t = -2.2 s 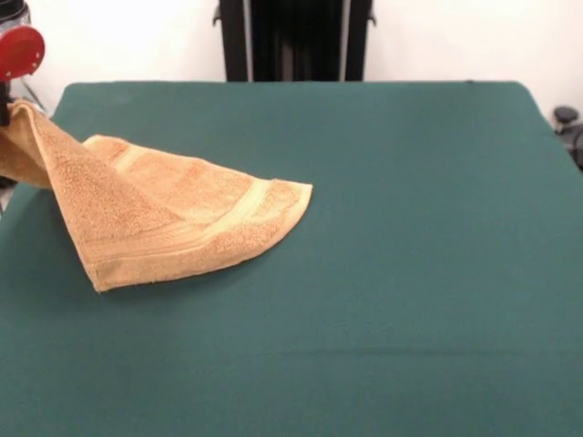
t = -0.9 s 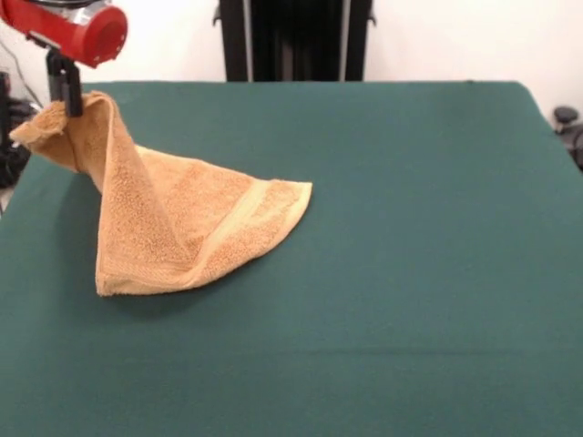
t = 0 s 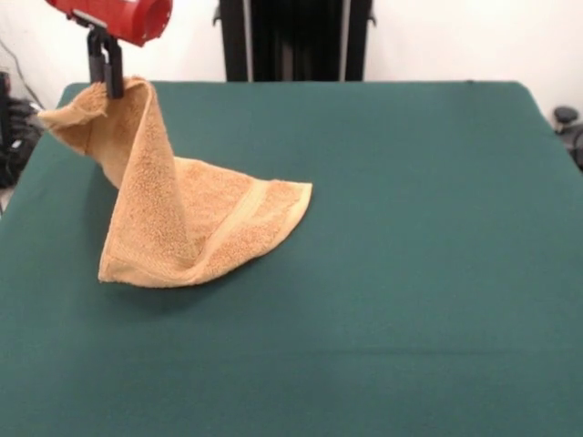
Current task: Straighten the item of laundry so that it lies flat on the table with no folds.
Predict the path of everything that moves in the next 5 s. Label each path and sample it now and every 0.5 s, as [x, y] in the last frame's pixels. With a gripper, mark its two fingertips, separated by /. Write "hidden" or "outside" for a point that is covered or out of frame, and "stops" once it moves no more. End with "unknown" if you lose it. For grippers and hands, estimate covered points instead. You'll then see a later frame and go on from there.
orange towel: [168, 188] [192, 184] [225, 178] [244, 173] [258, 167] [297, 164] [339, 166] [351, 170] [321, 188] [269, 205] [262, 221]
black two-finger gripper: [98, 91]/[116, 98] [170, 95]/[187, 102] [246, 93]/[263, 100] [278, 87]/[294, 94] [294, 81]/[310, 88] [338, 76]/[355, 83] [383, 74]/[402, 80] [395, 74]/[413, 81] [302, 99]/[320, 107] [175, 143]/[193, 152] [144, 196]/[160, 205]

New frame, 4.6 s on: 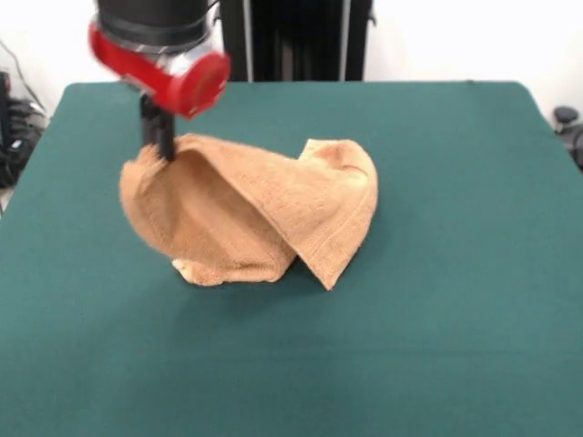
orange towel: [259, 208] [264, 222] [273, 223] [290, 219] [304, 215] [311, 212] [322, 209] [339, 206] [355, 206] [349, 203] [336, 186]
black two-finger gripper: [150, 153]/[168, 161] [147, 198]/[164, 207] [169, 207]/[186, 215] [215, 200]/[232, 208] [261, 184]/[280, 191] [286, 170]/[306, 176] [322, 151]/[343, 157] [375, 143]/[396, 148] [410, 134]/[431, 139] [391, 126]/[412, 131] [352, 90]/[373, 97]

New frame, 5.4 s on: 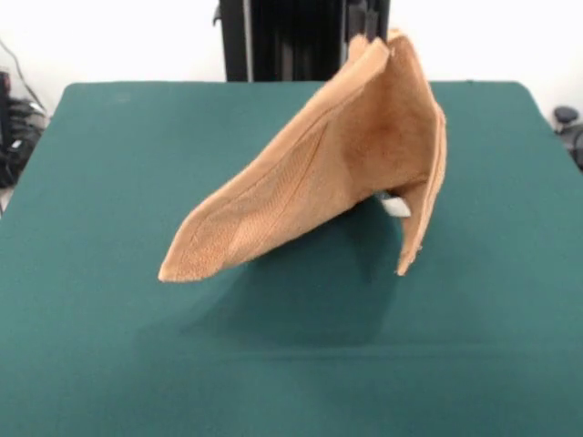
orange towel: [337, 160] [345, 144] [344, 144] [351, 131] [390, 124] [386, 140] [371, 131] [337, 82] [293, 40] [288, 61] [279, 97]
black two-finger gripper: [356, 40]/[378, 46] [366, 10]/[389, 16] [369, 12]/[391, 17] [378, 0]/[402, 0] outside [420, 5]/[442, 12] outside outside outside outside outside

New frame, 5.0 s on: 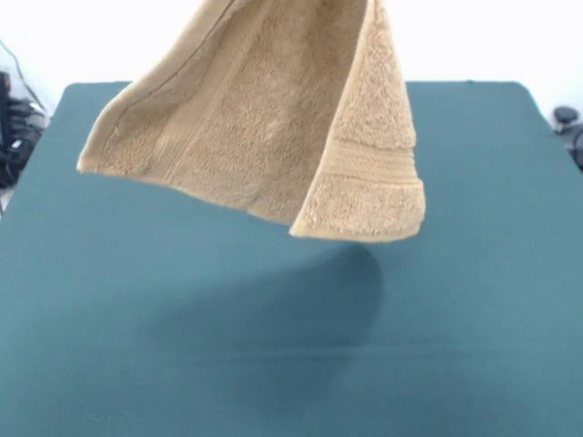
orange towel: [278, 100] [264, 158] [251, 183] [247, 178] [247, 169] [244, 131] [204, 71] [193, 85] [192, 130] [191, 210] [190, 204]
black two-finger gripper: outside outside [234, 23]/[254, 32] [224, 16]/[243, 25] [225, 15]/[245, 24] outside outside outside outside [166, 62]/[187, 71] [167, 51]/[188, 61]

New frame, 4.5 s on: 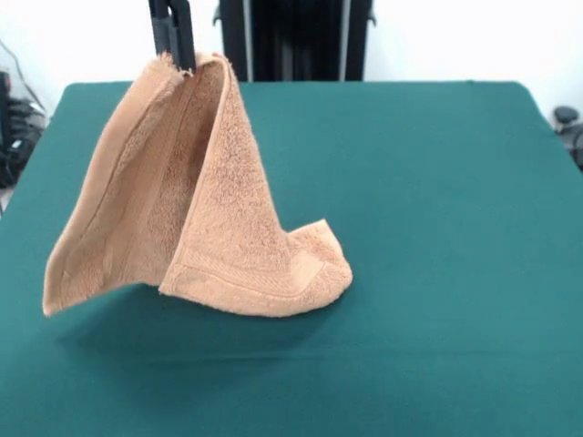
orange towel: [191, 210] [190, 204] [185, 188] [173, 134] [189, 122] [167, 112] [71, 95] [46, 120] [93, 137] [186, 157] [280, 194]
black two-finger gripper: [166, 62]/[187, 71] [167, 51]/[188, 61] [164, 35]/[184, 44] outside outside outside outside outside outside outside [272, 2]/[293, 5]

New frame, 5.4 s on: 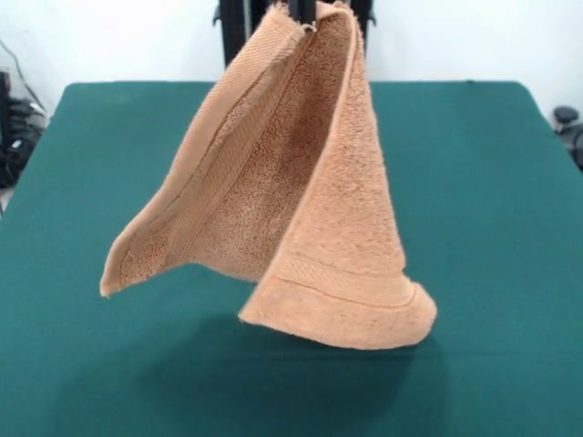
orange towel: [282, 195] [257, 209] [251, 208] [245, 196] [237, 176] [220, 130] [227, 112] [187, 160] [69, 218] [10, 275] [7, 290]
black two-finger gripper: [287, 15]/[308, 25] [246, 38]/[268, 49] [246, 38]/[266, 56] [244, 31]/[263, 50] [235, 14]/[252, 31] outside outside [110, 25]/[118, 43] outside outside outside

